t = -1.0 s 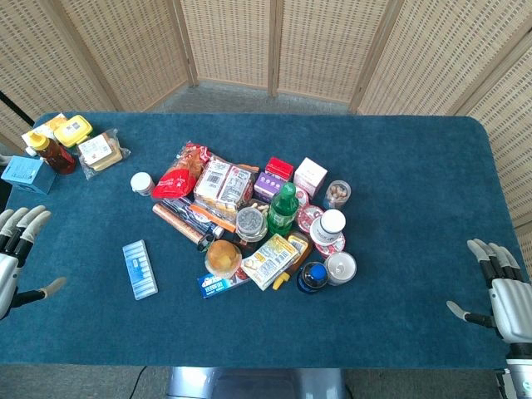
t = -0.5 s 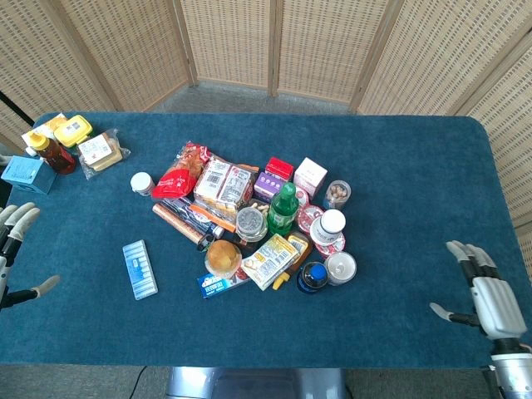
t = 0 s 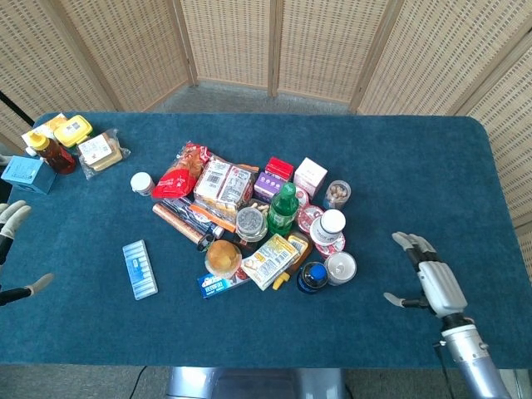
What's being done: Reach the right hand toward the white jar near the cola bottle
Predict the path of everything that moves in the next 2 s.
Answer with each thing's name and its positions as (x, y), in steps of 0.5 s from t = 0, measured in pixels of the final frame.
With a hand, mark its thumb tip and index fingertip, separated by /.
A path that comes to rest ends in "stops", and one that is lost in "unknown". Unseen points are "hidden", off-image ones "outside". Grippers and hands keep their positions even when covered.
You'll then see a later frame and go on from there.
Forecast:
right robot hand: (384, 294)/(393, 235) (360, 291)/(366, 233) (347, 289)/(351, 232) (339, 285)/(345, 230) (331, 282)/(336, 245)

